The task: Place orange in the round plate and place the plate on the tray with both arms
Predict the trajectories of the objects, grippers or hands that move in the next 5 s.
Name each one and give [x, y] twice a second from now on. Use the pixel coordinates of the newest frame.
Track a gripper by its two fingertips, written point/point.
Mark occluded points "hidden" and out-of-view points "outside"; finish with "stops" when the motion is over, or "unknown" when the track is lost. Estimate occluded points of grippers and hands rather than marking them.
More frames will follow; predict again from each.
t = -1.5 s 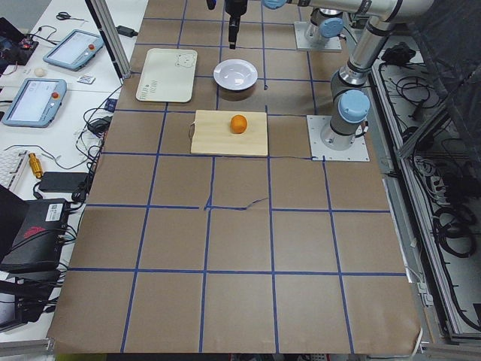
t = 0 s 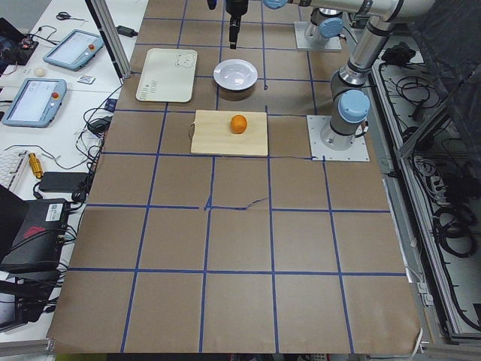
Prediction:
orange: [238, 124] [238, 124] [238, 124] [238, 124] [238, 124] [238, 124] [238, 124] [237, 112] [234, 90] [233, 74] [237, 73]
right gripper: [233, 49]/[234, 42] [234, 66]/[234, 59] [235, 83]/[235, 76] [236, 101]/[236, 92] [234, 118]/[234, 109] [232, 132]/[232, 122] [236, 133]/[236, 122] [236, 121]/[236, 110] [233, 98]/[233, 88] [233, 82]/[233, 72] [237, 80]/[237, 71]

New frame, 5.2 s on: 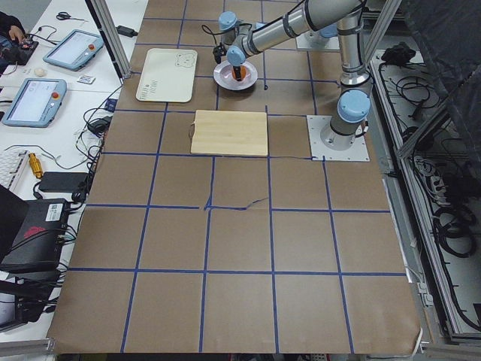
orange: [239, 73] [236, 73] [234, 73] [233, 73] [233, 73] [233, 73] [233, 73] [232, 74] [224, 69] [205, 56] [186, 43]
white round plate: [235, 74] [235, 74] [235, 74] [235, 74] [235, 74] [235, 74] [235, 75] [235, 76] [226, 71] [207, 58] [187, 45]
right gripper: [239, 80]/[239, 71] [235, 67]/[235, 59] [230, 55]/[230, 47] [229, 49]/[230, 43] stops
left gripper: outside outside outside outside outside [236, 60]/[238, 56] [237, 62]/[238, 58] [238, 64]/[238, 61] [231, 60]/[231, 58] [213, 48]/[213, 46] [195, 36]/[196, 34]

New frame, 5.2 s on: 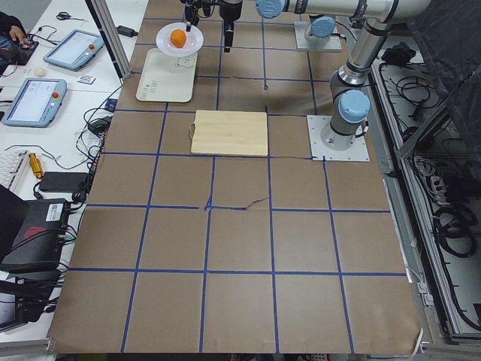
orange: [178, 38] [176, 49] [175, 59] [176, 66] [176, 70] [175, 69] stops
white round plate: [180, 40] [172, 50] [166, 59] [168, 65] [169, 70] stops
left gripper: [188, 32]/[189, 29] [180, 41]/[181, 39] [174, 49]/[176, 47] [173, 52]/[177, 50] [172, 53]/[178, 52] outside outside outside outside outside outside

